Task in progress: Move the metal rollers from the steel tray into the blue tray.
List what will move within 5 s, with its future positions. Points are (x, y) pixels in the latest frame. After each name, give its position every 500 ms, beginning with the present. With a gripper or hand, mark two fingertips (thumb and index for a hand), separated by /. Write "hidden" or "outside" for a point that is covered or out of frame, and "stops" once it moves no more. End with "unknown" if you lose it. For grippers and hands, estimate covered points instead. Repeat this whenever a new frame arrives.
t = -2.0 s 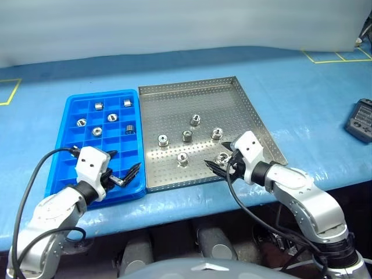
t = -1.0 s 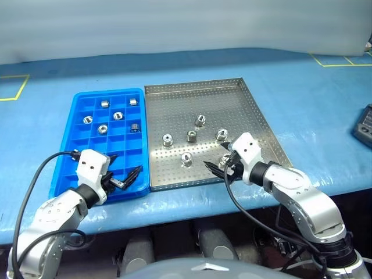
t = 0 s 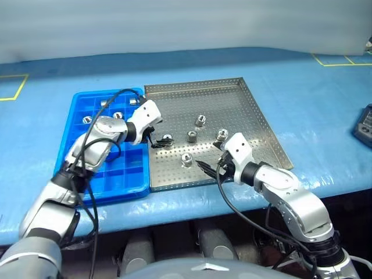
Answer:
shiny metal roller: (167, 140) (162, 140) (156, 134) (106, 109) (91, 132) (89, 141) (81, 147) (72, 152) (69, 154) stops
darker metal roller: (192, 136) (186, 135) (182, 135) (191, 135) (200, 136) (196, 135) (190, 135) (183, 134) (190, 133) (227, 133) (228, 138)
shiny metal roller: (187, 159) (181, 158) (178, 158) (186, 158) (194, 158) (191, 157) (185, 157) (179, 157) stops
shiny metal roller: (222, 135) (216, 133) (212, 131) (221, 134) (230, 136) (226, 135) (220, 133) (212, 132) stops
shiny metal roller: (201, 120) (194, 120) (189, 119) (199, 120) (208, 121) (204, 120) (198, 119) (191, 119) hidden (188, 119) (188, 119)
shiny metal roller: (226, 160) (221, 158) (217, 156) hidden hidden hidden (222, 158) (218, 156) stops
left gripper: (162, 131)/(174, 141) (164, 137)/(174, 148) (158, 130)/(166, 137) (105, 103)/(117, 104) (88, 124)/(98, 123) (108, 128)/(120, 130) (158, 117)/(175, 128) (180, 124)/(196, 137) (178, 127)/(194, 141) stops
right gripper: (195, 160)/(212, 143) (196, 160)/(213, 143) (195, 159)/(213, 142) (185, 159)/(202, 141) (181, 161)/(197, 142) (186, 161)/(202, 143) (195, 161)/(212, 143) (198, 160)/(216, 143) stops
human hand: outside outside outside outside outside outside (331, 149)/(327, 143) (206, 124)/(200, 115) (190, 136)/(187, 126) (244, 143)/(233, 136) (307, 184)/(299, 182)

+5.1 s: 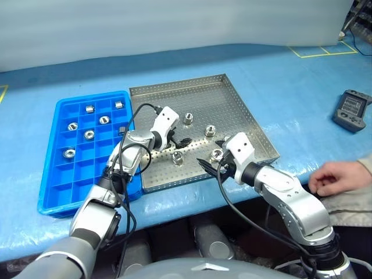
shiny metal roller: (69, 153) (66, 155) (52, 167) (36, 180) (36, 181) (45, 173) (55, 165) hidden hidden hidden hidden
darker metal roller: (228, 139) (225, 139) (214, 137) (203, 134) (189, 127) (165, 108) (140, 88) (112, 111) (105, 140) (101, 162) hidden
shiny metal roller: (177, 158) (175, 158) (166, 159) (157, 161) hidden hidden (171, 159) (180, 158) (185, 158) (190, 158) (177, 158)
shiny metal roller: (210, 131) (208, 130) (203, 129) hidden hidden hidden (202, 130) (213, 131) (220, 133) (225, 134) (210, 131)
shiny metal roller: (188, 119) (189, 119) hidden hidden hidden hidden (180, 118) (192, 119) (198, 119) (203, 120) (188, 119)
shiny metal roller: (217, 155) (215, 155) (205, 153) (193, 151) (193, 152) (200, 153) (207, 154) hidden hidden hidden hidden
left gripper: (176, 127)/(192, 139) (191, 119)/(207, 132) (207, 122)/(221, 135) (206, 126)/(216, 139) (192, 120)/(200, 132) (165, 100)/(176, 109) (139, 80)/(152, 86) (107, 101)/(124, 106) (97, 127)/(119, 131) (92, 139)/(120, 141) (133, 142)/(154, 151)
right gripper: (196, 158)/(214, 141) (199, 161)/(218, 145) (207, 167)/(228, 153) (211, 168)/(233, 155) (206, 166)/(227, 151) (194, 161)/(213, 145) (181, 156)/(199, 138) (166, 157)/(182, 136) (165, 155)/(182, 135) (170, 152)/(188, 133) (185, 156)/(205, 140)
human hand: (319, 192)/(312, 191) (347, 226)/(341, 223) outside (363, 223)/(357, 221) (360, 217)/(355, 215) outside outside outside outside outside outside

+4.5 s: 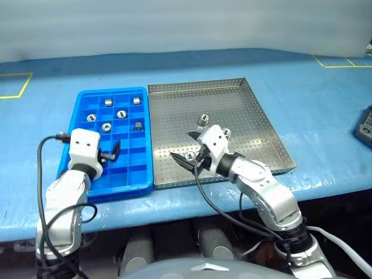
shiny metal roller: hidden hidden (53, 164) (51, 166) hidden (92, 140) (98, 137) (92, 140) (81, 146) (77, 148) (77, 148)
darker metal roller: (101, 162) hidden hidden hidden hidden (104, 161) (109, 157) (104, 160) (95, 167) (92, 169) (92, 169)
shiny metal roller: (190, 158) (177, 158) (167, 157) (158, 147) (127, 108) (79, 152) (83, 175) hidden (73, 191) (70, 194) (70, 194)
shiny metal roller: (225, 134) (210, 131) (197, 128) (198, 129) (206, 130) (229, 136) (234, 137) (229, 136) (219, 134) (209, 132) (181, 129)
shiny metal roller: (203, 120) (188, 119) (175, 118) (175, 118) (184, 118) (208, 121) (213, 121) (208, 120) (198, 119) (195, 119) hidden
shiny metal roller: hidden hidden (205, 153) (204, 152) hidden hidden hidden hidden (227, 158) stops
left gripper: (92, 139)/(120, 141) (133, 142)/(154, 151) (166, 146)/(179, 160) (158, 142)/(165, 156) (126, 102)/(139, 108) (72, 147)/(90, 147) (76, 164)/(98, 163) (95, 139)/(128, 140) (153, 133)/(178, 147) (162, 147)/(185, 163) (166, 152)/(188, 169)
right gripper: (170, 152)/(188, 133) (185, 156)/(205, 140) (197, 159)/(218, 144) (193, 157)/(213, 142) (176, 156)/(194, 138) (152, 164)/(165, 140) (154, 163)/(168, 140) (178, 140)/(196, 126) (209, 131)/(220, 123) (207, 132)/(218, 123) (205, 133)/(215, 124)
human hand: outside outside (370, 243)/(367, 239) (369, 242)/(366, 238) outside outside outside outside (328, 199)/(320, 194) (213, 132)/(203, 124) (184, 127)/(174, 119)

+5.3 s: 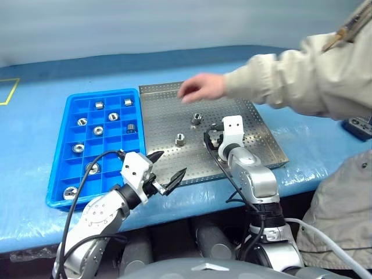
shiny metal roller: (78, 148) (80, 147) (85, 144) (90, 142) (96, 139) (104, 136) (111, 133) (107, 134) (98, 139) (91, 142) (89, 143)
darker metal roller: (92, 169) (94, 167) (98, 165) (102, 162) (108, 160) (114, 157) (121, 154) (117, 156) (109, 159) (103, 162) (102, 163)
shiny metal roller: (70, 194) (72, 192) (76, 188) (80, 185) (84, 182) (91, 177) (98, 173) (95, 175) (87, 181) (81, 185) (79, 186)
shiny metal roller: (180, 139) (181, 140) (177, 132) (173, 124) (158, 115) (152, 124) (146, 133) (140, 139) (132, 141) (126, 143) (125, 144)
shiny metal roller: (196, 119) (197, 120) (202, 121) (207, 121) (213, 121) (220, 123) (228, 125) (224, 124) (215, 122) (208, 121) (206, 119)
shiny metal roller: (224, 157) hidden hidden hidden (241, 164) (246, 168) (251, 171) hidden hidden hidden hidden
left gripper: (164, 151)/(187, 168) (156, 151)/(179, 165) (148, 153)/(172, 166) (139, 155)/(165, 166) (128, 157)/(155, 166) (123, 161)/(151, 169) (118, 166)/(148, 172) (125, 163)/(154, 170) (138, 157)/(164, 167) (147, 154)/(171, 166) (147, 154)/(171, 167)
right gripper: (205, 133)/(214, 124) (181, 124)/(195, 116) (174, 123)/(187, 114) (167, 121)/(179, 113) (150, 117)/(161, 108) (144, 126)/(155, 117) (138, 134)/(148, 126) (150, 131)/(164, 121) (180, 122)/(194, 114) (201, 119)/(214, 111) (199, 120)/(212, 115)
human hand: (183, 102)/(178, 96) (331, 227)/(323, 220) outside outside outside outside outside outside outside outside outside

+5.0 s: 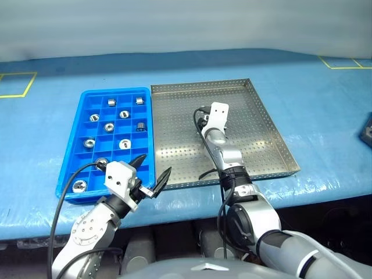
shiny metal roller: (89, 143) (89, 143) (98, 138) (103, 137) (102, 137) (88, 144) (81, 148) (77, 150) (83, 146) (98, 139) (107, 135)
darker metal roller: (102, 163) (102, 163) (109, 159) (113, 158) (113, 158) (101, 164) (95, 169) (92, 170) (97, 167) (109, 160) (117, 156)
shiny metal roller: (79, 186) (79, 186) (87, 180) (91, 178) (91, 177) (80, 184) (73, 189) (70, 191) (75, 187) (87, 178) (96, 171)
shiny metal roller: (125, 144) (125, 144) (133, 141) (137, 140) (137, 139) (124, 143) (117, 146) (115, 147) (119, 145) (132, 141) (140, 139)
shiny metal roller: (206, 119) (189, 115) (145, 131) (143, 149) (148, 156) (137, 160) (131, 163) (128, 163) (133, 162) (145, 158) (152, 156)
shiny metal roller: hidden hidden (241, 163) (245, 166) hidden (231, 159) (227, 158) (223, 157) (203, 143) (164, 139) (138, 153)
left gripper: (147, 154)/(171, 167) (144, 153)/(169, 164) (126, 163)/(154, 171) (124, 168)/(152, 178) (133, 162)/(161, 172) (146, 159)/(171, 173) (153, 158)/(177, 175) (156, 160)/(179, 177) (144, 158)/(169, 172) (117, 163)/(147, 170) (102, 168)/(135, 172)
right gripper: (199, 120)/(212, 115) (183, 116)/(195, 110) (141, 136)/(150, 126) (139, 154)/(148, 144) (164, 149)/(178, 133) (205, 153)/(220, 141) (214, 159)/(229, 148) (213, 159)/(226, 149) (194, 145)/(206, 135) (157, 143)/(168, 133) (137, 152)/(150, 140)

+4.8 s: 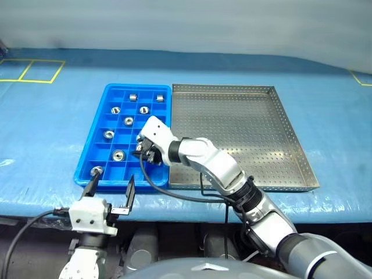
shiny metal roller: (109, 134) (105, 136) (100, 138) (95, 141) (93, 141) stops
darker metal roller: (118, 155) (115, 157) (112, 159) (107, 162) (104, 160) (176, 134) hidden hidden (202, 135) stops
shiny metal roller: (96, 171) hidden hidden hidden hidden hidden hidden hidden (81, 185) stops
shiny metal roller: (141, 138) (138, 139) (134, 140) (130, 142) (112, 147) (174, 118) hidden hidden hidden hidden (235, 155)
shiny metal roller: (153, 156) (150, 156) (147, 157) (142, 158) (141, 158) stops
shiny metal roller: (141, 148) (135, 159) (129, 171) (123, 180) stops
left gripper: (99, 171)/(133, 174) (106, 163)/(138, 169) (113, 155)/(143, 164) (118, 148)/(147, 160) (121, 150)/(149, 164) (124, 151)/(151, 165) (125, 152)/(152, 166) (126, 153)/(152, 168) stops
right gripper: (131, 153)/(144, 141) (146, 152)/(160, 139) (161, 151)/(177, 136) (176, 149)/(193, 134) stops
human hand: outside outside outside (132, 139)/(126, 134) (116, 150)/(108, 141) (176, 115)/(162, 113) outside outside (356, 211)/(358, 171) (334, 178)/(313, 169) (323, 220)/(312, 218)

